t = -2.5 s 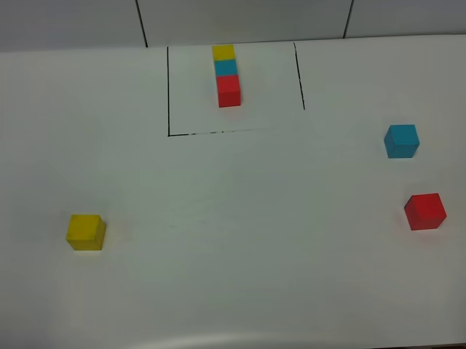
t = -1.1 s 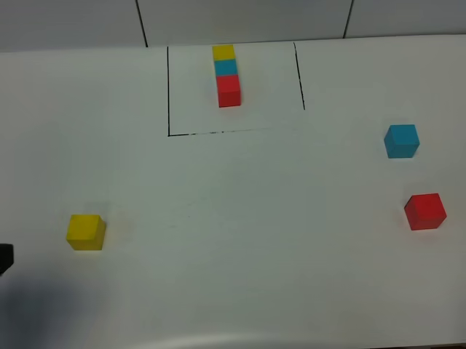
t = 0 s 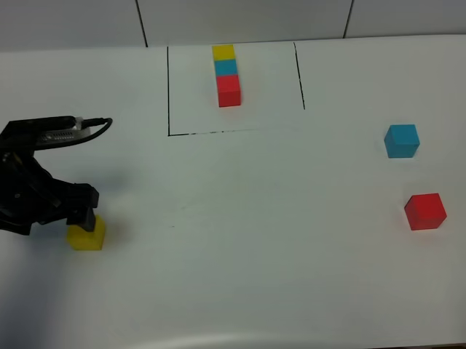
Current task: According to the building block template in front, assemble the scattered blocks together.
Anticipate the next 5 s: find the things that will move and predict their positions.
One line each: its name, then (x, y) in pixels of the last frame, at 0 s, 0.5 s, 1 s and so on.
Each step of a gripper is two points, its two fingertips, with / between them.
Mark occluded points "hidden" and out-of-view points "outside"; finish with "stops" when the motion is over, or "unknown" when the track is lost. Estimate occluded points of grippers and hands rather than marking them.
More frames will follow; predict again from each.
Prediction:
yellow block: (86, 232) (86, 232) (84, 231) (117, 187) (175, 157) (220, 163) (237, 167) stops
left gripper: (90, 230)/(25, 233) (106, 237)/(46, 238) (97, 239)/(65, 238) (127, 196)/(100, 184) (181, 167)/(165, 153) (217, 177)/(214, 156) (231, 183)/(232, 160) (232, 185)/(233, 155) (244, 157)/(232, 138) (196, 102)/(178, 85) (102, 93)/(81, 81)

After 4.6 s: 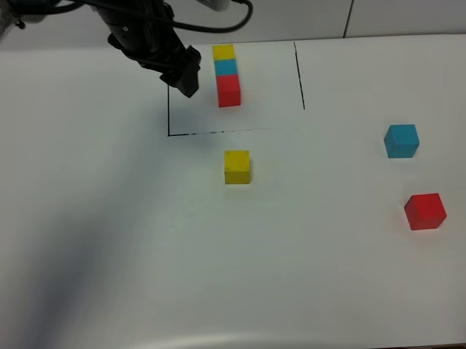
left gripper: (189, 95)/(170, 79) (94, 92)/(73, 81) outside outside outside outside outside outside outside outside outside

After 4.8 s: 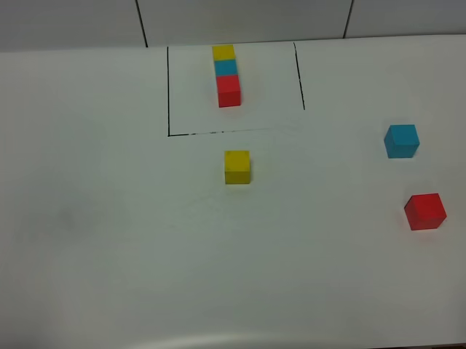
blue block: (402, 141) (402, 141) (402, 141) (402, 141) (402, 141) (402, 141) (404, 143) (376, 154) (331, 170) (301, 168) (271, 167)
right gripper: outside outside (428, 129)/(465, 120) (405, 135)/(461, 124) (388, 145)/(447, 134) (379, 146)/(435, 137) (388, 146)/(426, 139) (371, 164)/(388, 149) (336, 189)/(335, 163) (309, 188)/(306, 162) (282, 187)/(278, 161)

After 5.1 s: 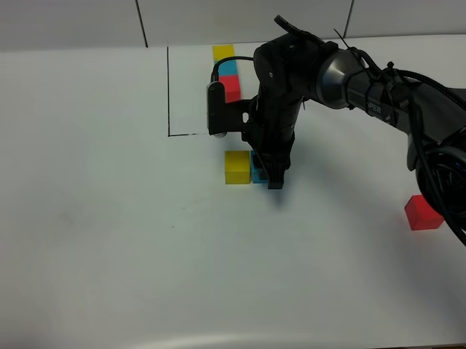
red block: (425, 212) (425, 212) (425, 212) (425, 212) (425, 212) (425, 212) (425, 211) (402, 193) (323, 161) (306, 167) (294, 165)
right gripper: (275, 187)/(271, 161) (274, 188)/(270, 161) (274, 188)/(270, 161) (295, 172)/(304, 155) (366, 176)/(362, 165) (397, 208)/(438, 201) (404, 226)/(452, 218) (396, 210)/(416, 192) (335, 190)/(331, 158) (318, 192)/(314, 163) (308, 191)/(303, 161)

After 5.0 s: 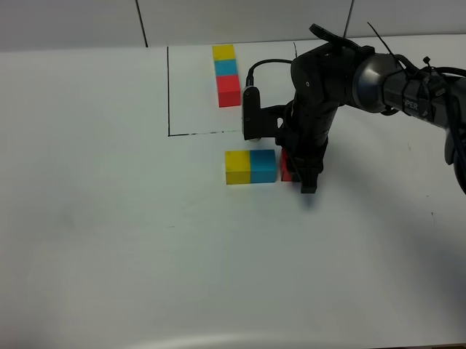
yellow block: (237, 167) (237, 167) (237, 167) (237, 167) (237, 167) (237, 167) (237, 167) (237, 167) (237, 167) (238, 164) (237, 139)
blue block: (263, 167) (263, 167) (263, 167) (263, 167) (263, 167) (263, 167) (263, 167) (263, 167) (263, 167) (263, 164) (260, 149)
red block: (294, 165) (290, 166) (288, 166) (288, 166) (288, 166) (288, 166) (288, 166) (288, 166) (288, 166) (288, 165) (284, 159)
right gripper: (308, 191)/(304, 161) (304, 193)/(300, 162) (302, 193)/(298, 163) (304, 197)/(298, 161) (330, 190)/(337, 166) (384, 212)/(397, 200) (371, 200)/(384, 187) (291, 185)/(292, 153) (267, 190)/(267, 151) (269, 192)/(268, 157) (248, 174)/(267, 145)

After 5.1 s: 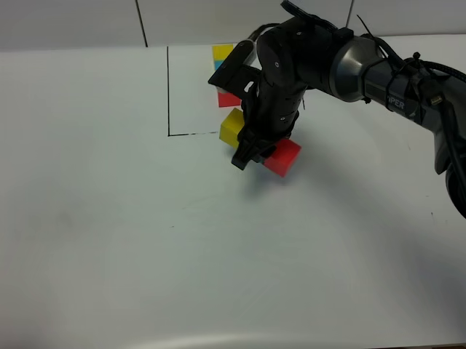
yellow block: (237, 129) hidden hidden hidden (264, 153) stops
blue block: (259, 143) (266, 164) (270, 168) (268, 173) stops
red block: (282, 157) (270, 186) (272, 190) (271, 195) stops
right gripper: (239, 167)/(267, 140) (251, 176)/(283, 169) (255, 179)/(286, 173) (245, 185)/(286, 180) (230, 172)/(290, 164) (275, 143)/(340, 134) (350, 134)/(417, 126) (399, 133)/(465, 126) outside outside outside

